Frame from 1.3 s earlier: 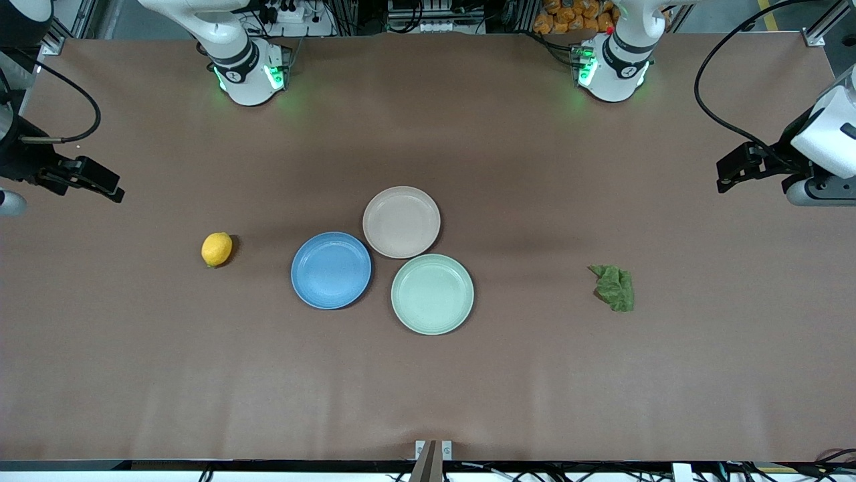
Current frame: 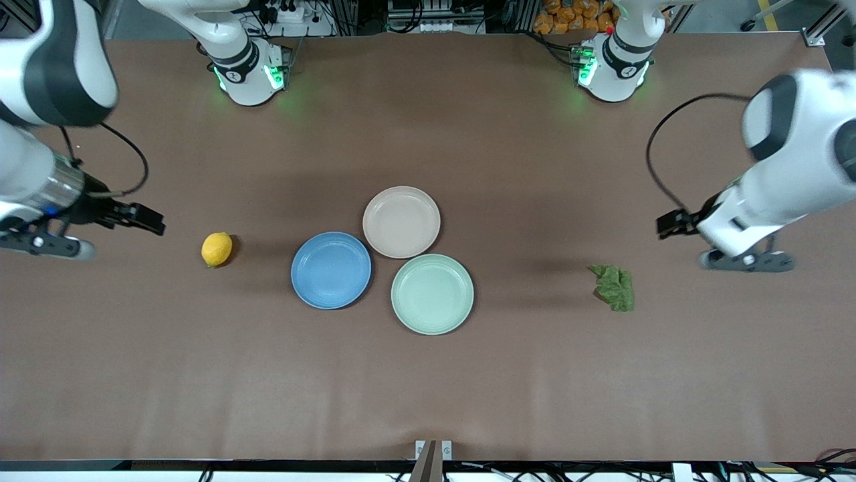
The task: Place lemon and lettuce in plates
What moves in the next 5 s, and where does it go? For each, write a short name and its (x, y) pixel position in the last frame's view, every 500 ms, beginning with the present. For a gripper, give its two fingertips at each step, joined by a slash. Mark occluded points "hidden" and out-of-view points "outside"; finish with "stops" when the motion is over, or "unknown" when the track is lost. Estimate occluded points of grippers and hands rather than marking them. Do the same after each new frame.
yellow lemon: (217, 249) (217, 249) (217, 249) (217, 248) (217, 247) (216, 244) (214, 246) (266, 258) (304, 265) (333, 269) (337, 273)
green lettuce leaf: (613, 287) (613, 287) (613, 287) (612, 287) (611, 290) (605, 290) (597, 285) (588, 265) (545, 240) (494, 215) (449, 207)
robot's left gripper: (664, 235)/(711, 237) (621, 258)/(660, 260) (609, 274)/(644, 276) (608, 281)/(625, 283) (615, 285)/(616, 285) (615, 291)/(615, 291) (600, 285)/(601, 285) (597, 261)/(598, 261) (566, 240)/(566, 240) (502, 208)/(503, 208) (456, 201)/(457, 201)
robot's right gripper: (115, 224)/(160, 230) (159, 242)/(197, 249) (174, 251)/(208, 263) (187, 251)/(218, 263) (193, 250)/(224, 261) (204, 246)/(224, 253) (201, 245)/(223, 250) (255, 262)/(279, 264) (315, 273)/(338, 273) (322, 271)/(347, 271) (305, 279)/(340, 279)

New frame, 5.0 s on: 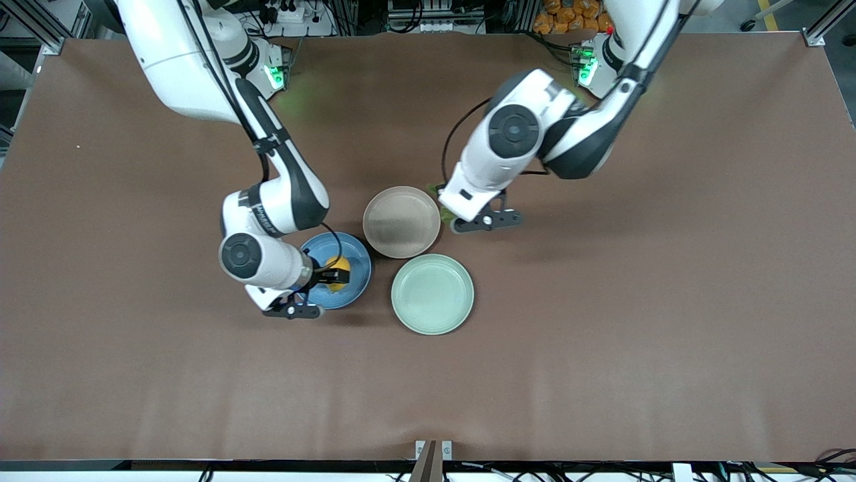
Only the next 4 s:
green lettuce leaf: (452, 206) (420, 210) (408, 216) stops
robot's left gripper: (460, 201)/(461, 201) (421, 201)/(422, 201) (408, 211)/(412, 211) (404, 226)/(436, 221) (481, 233)/(525, 225) (583, 218)/(633, 210) (670, 194)/(724, 186) (715, 198)/(769, 189) (708, 196)/(763, 188)
robot's right gripper: (309, 278)/(344, 278) (224, 292)/(264, 291) (124, 270)/(165, 270) (64, 212)/(113, 211) (55, 202)/(106, 203) (58, 198)/(109, 198) (56, 187)/(108, 187) stops

